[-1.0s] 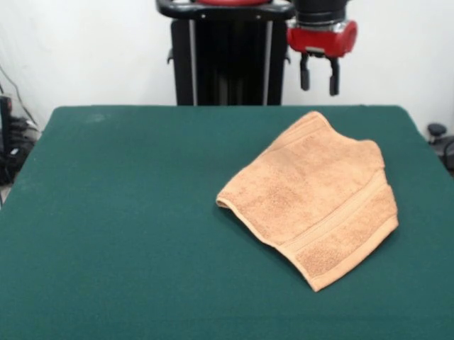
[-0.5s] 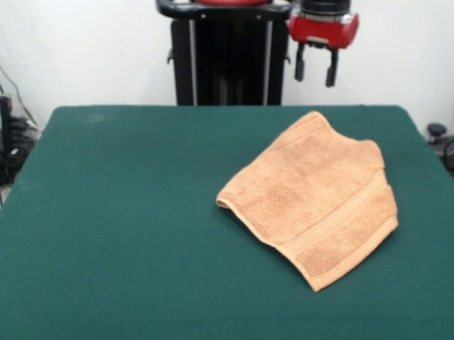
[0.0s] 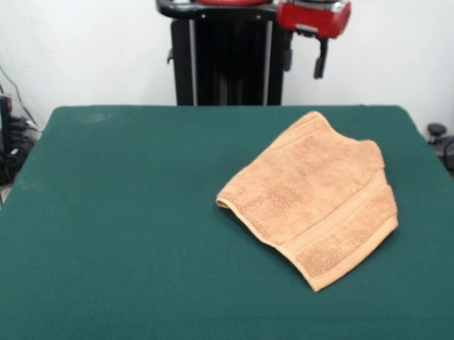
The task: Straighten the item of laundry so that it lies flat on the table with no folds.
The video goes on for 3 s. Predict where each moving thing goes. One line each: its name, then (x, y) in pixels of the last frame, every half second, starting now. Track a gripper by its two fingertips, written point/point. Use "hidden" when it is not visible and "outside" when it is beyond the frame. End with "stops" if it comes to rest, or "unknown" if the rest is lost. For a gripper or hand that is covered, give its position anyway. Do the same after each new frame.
gripper: (316, 79)/(293, 73) (304, 50)/(278, 42) (273, 19)/(240, 11) outside outside (258, 37)/(218, 30) (256, 146)/(223, 136)

